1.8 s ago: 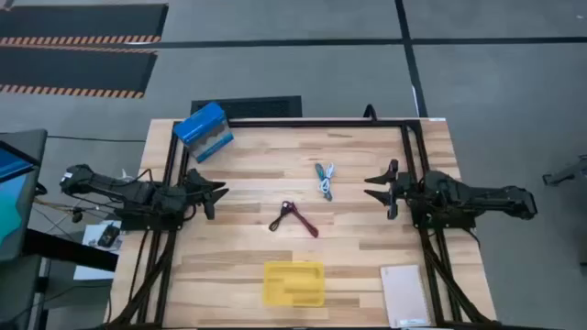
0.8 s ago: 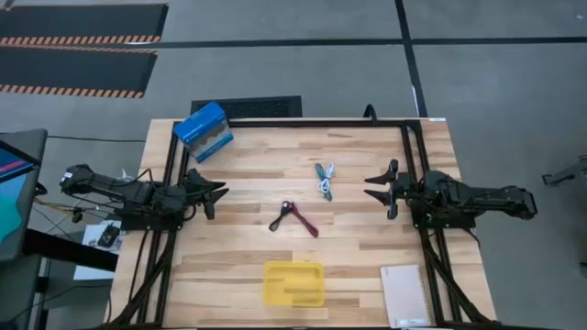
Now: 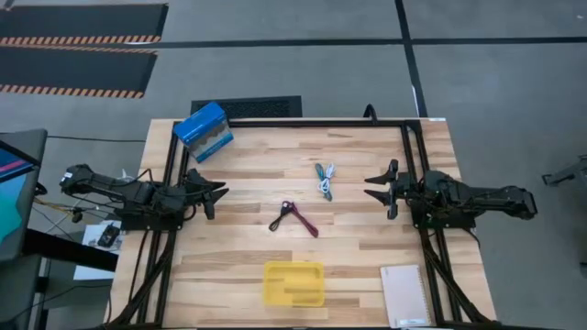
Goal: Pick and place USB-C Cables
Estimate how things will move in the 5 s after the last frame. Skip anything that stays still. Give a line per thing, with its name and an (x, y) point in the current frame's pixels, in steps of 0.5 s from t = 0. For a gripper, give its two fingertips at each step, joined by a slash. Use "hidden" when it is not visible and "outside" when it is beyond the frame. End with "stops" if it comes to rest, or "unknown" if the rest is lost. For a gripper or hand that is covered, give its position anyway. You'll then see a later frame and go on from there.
robot's left gripper: (226, 185)/(228, 189) (226, 185)/(228, 189) (226, 185)/(228, 189) (225, 182)/(228, 185) (222, 177)/(226, 179) (221, 174)/(224, 177) (219, 170)/(223, 172) (225, 169)/(227, 177) (232, 175)/(235, 186) (242, 185)/(247, 196) (245, 187)/(251, 199)
robot's right gripper: (364, 191)/(364, 181) (364, 187)/(365, 177) (365, 184)/(365, 178) (364, 188)/(364, 183) (367, 170)/(369, 166) (365, 179)/(366, 174) (366, 175)/(368, 170) (369, 167)/(372, 159) (340, 180)/(348, 169) (316, 209)/(323, 196) (309, 228)/(314, 214)

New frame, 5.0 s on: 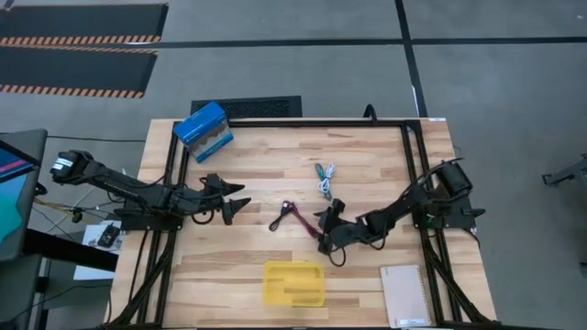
maroon coiled cable: (303, 219) (308, 203) (312, 190) stops
robot's left gripper: (245, 187)/(251, 199) (245, 186)/(251, 197) (244, 185)/(251, 195) (243, 183)/(250, 193) (243, 182)/(250, 193) (243, 183)/(250, 193) (245, 180)/(253, 192) (263, 188)/(272, 201) (274, 196)/(282, 210) (277, 202)/(284, 215) (274, 202)/(278, 208)
robot's right gripper: (309, 228)/(314, 214) (313, 210)/(321, 197) (317, 202)/(324, 189) (311, 197)/(320, 185) (313, 198)/(322, 188) (312, 198)/(321, 189) (309, 198)/(318, 189) stops

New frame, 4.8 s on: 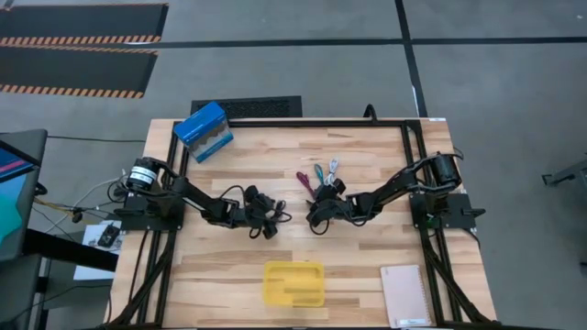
black coiled cable: (276, 214) (272, 209) (268, 205) (259, 198) (256, 216) (269, 226) (271, 226) (274, 226) (277, 226) (279, 224) (280, 221)
robot's left gripper: (274, 201)/(280, 212) (275, 204)/(275, 205) (272, 198)/(272, 198) (264, 184)/(264, 185) (263, 211)/(263, 212) (276, 219)/(276, 220) (277, 221)/(277, 221) (278, 218)/(278, 219) (285, 220)/(285, 221) (286, 212)/(286, 213) (286, 214)/(286, 214)
robot's right gripper: (306, 201)/(315, 191) (304, 201)/(312, 191) (291, 194)/(300, 182) (318, 177)/(325, 162) (321, 223)/(323, 204) (289, 226)/(292, 208) (287, 227)/(288, 209) (285, 223)/(287, 204) (286, 223)/(287, 205) (286, 226)/(286, 207) (285, 220)/(286, 201)

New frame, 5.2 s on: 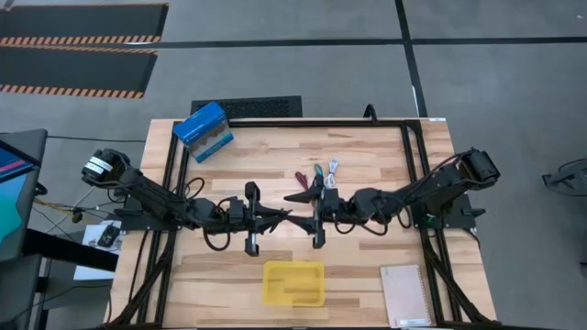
black coiled cable: (280, 220) (280, 217) (281, 216) (281, 216) (284, 211) (291, 212) (300, 249) (305, 274) (309, 277) (309, 276) (304, 280)
robot's left gripper: (286, 214)/(286, 214) (287, 209)/(287, 210) (287, 209)/(287, 209) (287, 209)/(287, 210) (288, 207)/(288, 215) (289, 211)/(289, 227) stops
robot's right gripper: (284, 217)/(284, 199) (284, 218)/(284, 200) (284, 215)/(284, 203) (283, 208)/(283, 207) (284, 204)/(284, 203) (295, 200)/(296, 199) (300, 249)/(300, 248) (302, 273)/(301, 271) (304, 273)/(304, 270) (304, 273)/(304, 269) (303, 275)/(302, 265)

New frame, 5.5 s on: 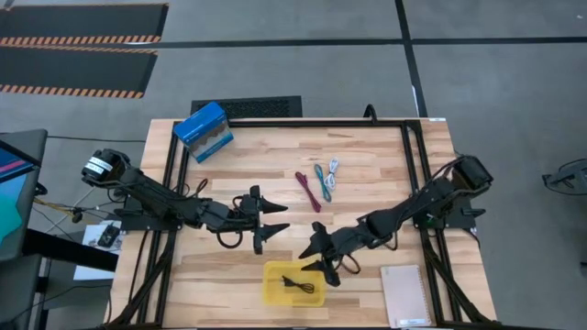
maroon coiled cable: (308, 192) (308, 192) (308, 192) (308, 192) (308, 192) (308, 192) (308, 192) (307, 196) (304, 199) (290, 195) (267, 198)
robot's left gripper: (288, 208)/(290, 223) (287, 204)/(290, 218) (284, 197)/(289, 210) (287, 184)/(290, 198) (298, 186)/(297, 200) (311, 186)/(308, 199) (312, 189)/(308, 201) (308, 198)/(306, 203) (307, 198)/(307, 198) (297, 196)/(297, 197) (266, 195)/(266, 195)
robot's right gripper: (301, 270)/(299, 259) (314, 238)/(314, 227) (315, 224)/(319, 214) (316, 226)/(319, 216) (318, 231)/(320, 221) (332, 252)/(334, 242) (336, 258)/(337, 248) (335, 257)/(337, 246) (335, 256)/(336, 246) stops

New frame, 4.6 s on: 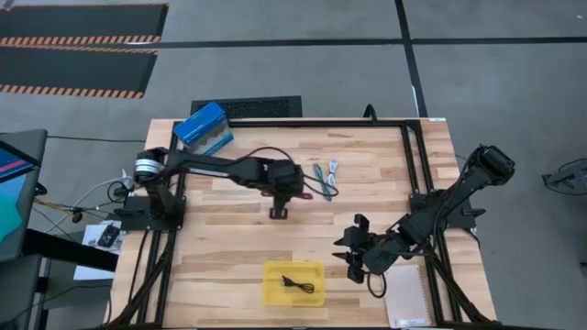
maroon coiled cable: (287, 194) (262, 199) (258, 207) (279, 216) (285, 225) (287, 223) (286, 223) (286, 221) (288, 219) (292, 215) (295, 211)
robot's left gripper: (290, 194)/(290, 194) (264, 199)/(264, 199) (260, 206)/(260, 206) (280, 217)/(280, 217) (288, 223)/(288, 223) (289, 223)/(289, 223) (288, 223)/(288, 223) (289, 222)/(289, 222) (289, 221)/(289, 222) (288, 213)/(289, 225) (288, 212)/(289, 226)
robot's right gripper: (333, 255)/(335, 245) (331, 250)/(333, 240) (313, 231)/(316, 220) (294, 225)/(298, 208) (287, 225)/(291, 207) (288, 231)/(290, 212) (286, 226)/(288, 208) (285, 221)/(286, 213) (286, 218)/(286, 217) (287, 214)/(287, 214) (309, 205)/(309, 205)

